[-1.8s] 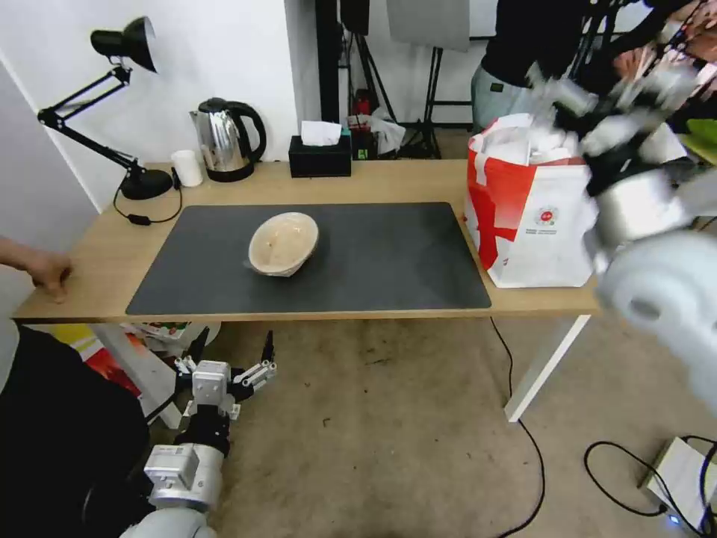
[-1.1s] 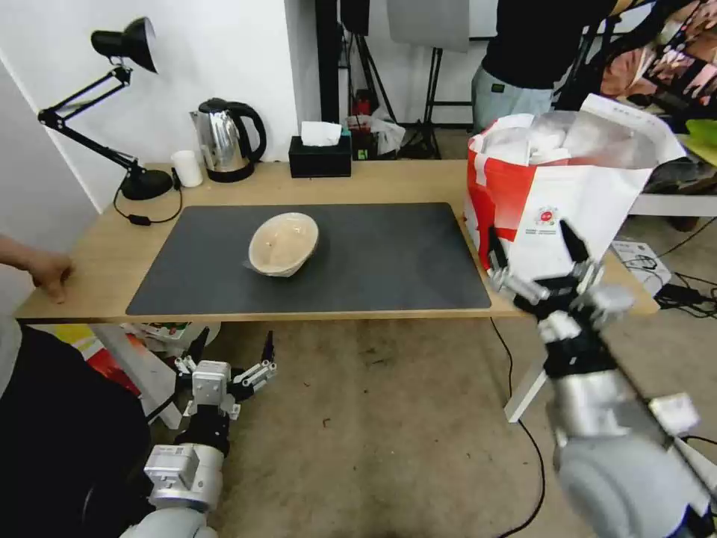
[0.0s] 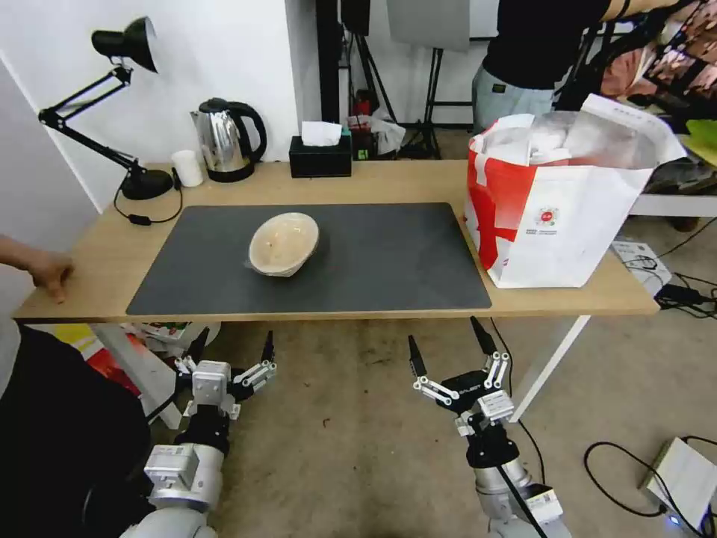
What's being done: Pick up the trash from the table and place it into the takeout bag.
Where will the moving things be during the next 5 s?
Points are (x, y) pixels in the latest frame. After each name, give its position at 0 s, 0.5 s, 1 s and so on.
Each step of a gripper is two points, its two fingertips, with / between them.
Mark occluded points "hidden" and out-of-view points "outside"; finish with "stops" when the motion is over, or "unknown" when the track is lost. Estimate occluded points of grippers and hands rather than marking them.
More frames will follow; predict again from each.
robot's left gripper: (210, 331)/(270, 334) (210, 331)/(270, 334) (210, 331)/(270, 334) (210, 331)/(270, 334) (209, 329)/(270, 332) (198, 308)/(264, 309) (123, 274)/(209, 265) (109, 251)/(184, 238) (115, 226)/(181, 211) (161, 237)/(211, 220) (177, 239)/(221, 220)

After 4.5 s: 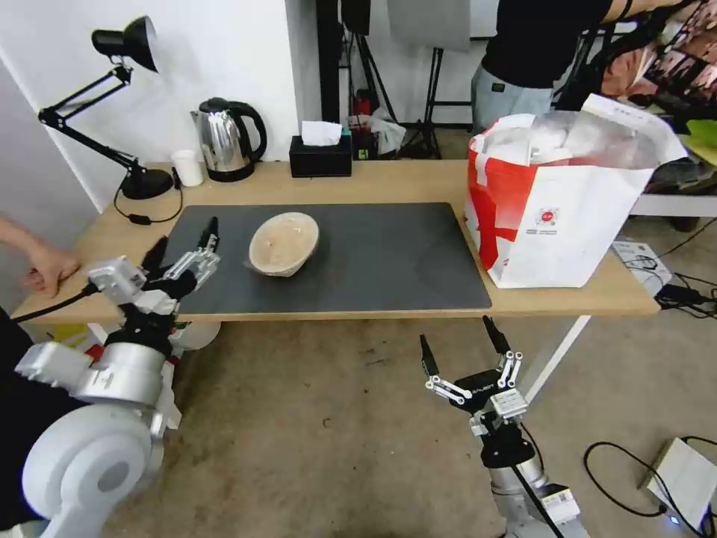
robot's left gripper: (161, 237)/(211, 220) (177, 239)/(221, 220) (218, 261)/(245, 233) (228, 262)/(246, 229) (227, 266)/(240, 229) (216, 269)/(231, 233) (222, 268)/(237, 232) (240, 268)/(254, 233) (252, 272)/(266, 238) (263, 272)/(278, 239) (271, 272)/(286, 239)

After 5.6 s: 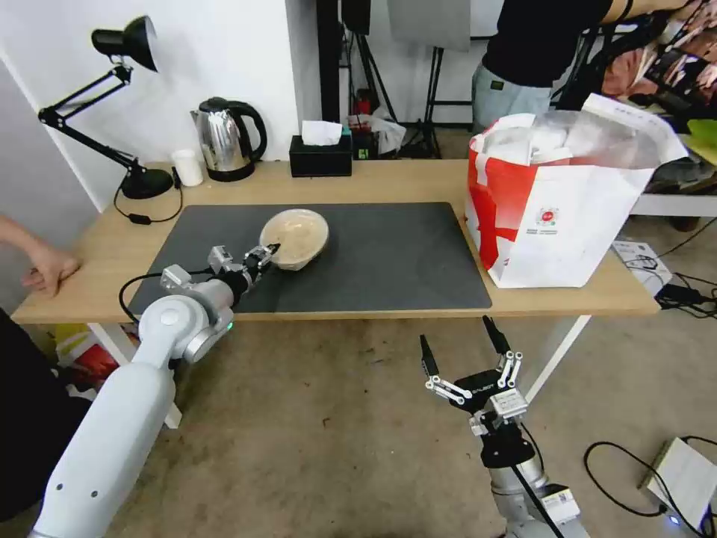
beige disposable bowl: (294, 239) (291, 229) (288, 220) (286, 211) (318, 115) (388, 103) (444, 95) (484, 94) (524, 92) (551, 100) (539, 117)
robot's left gripper: (274, 260)/(280, 247) (269, 254)/(269, 254) (264, 256)/(264, 255) (259, 225)/(259, 224) (285, 137)/(285, 137) (347, 123)/(347, 122) (404, 110)/(404, 110) (445, 82)/(445, 81) (488, 89)/(488, 89) (509, 108)/(509, 107) (500, 133)/(500, 133)

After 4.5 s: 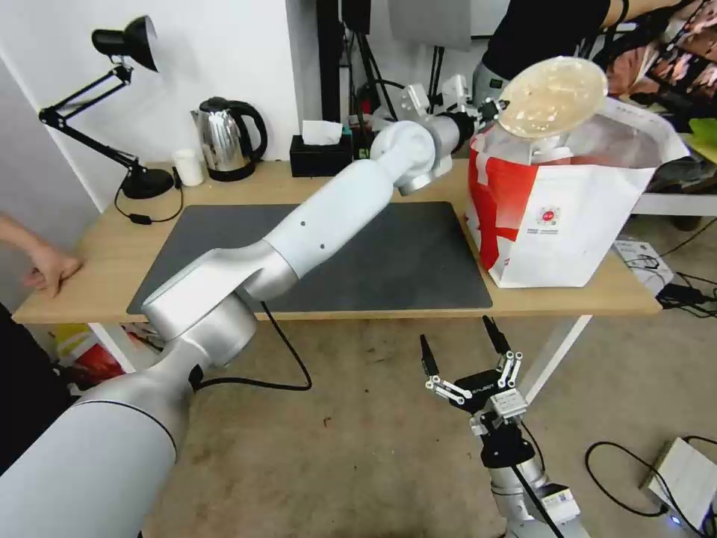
beige disposable bowl: (551, 100) (539, 117) (528, 133) (527, 136) (530, 140) (520, 143) (515, 140) stops
robot's left gripper: (509, 108)/(509, 107) (500, 133)/(500, 133) (487, 154)/(487, 154) (488, 151)/(488, 151) (491, 148)/(491, 147) (483, 162)/(483, 162) (473, 158)/(476, 159) (466, 149)/(493, 154) (457, 141)/(501, 151) (458, 136)/(501, 147) (459, 105)/(506, 113)

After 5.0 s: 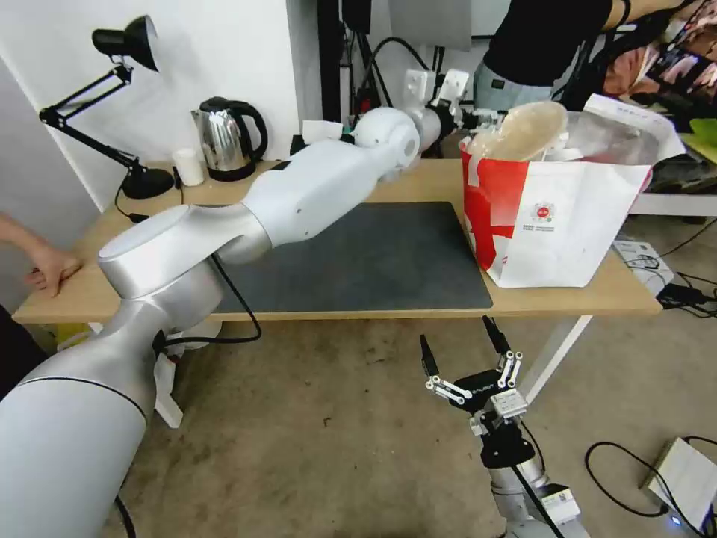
robot's left gripper: (459, 105)/(506, 113) (444, 71)/(492, 76) (345, 42)/(392, 52) (211, 38)/(270, 62) (130, 98)/(208, 119) (140, 234)/(214, 231) (185, 309)/(248, 302) (207, 325)/(268, 327) (213, 331)/(273, 333) stops

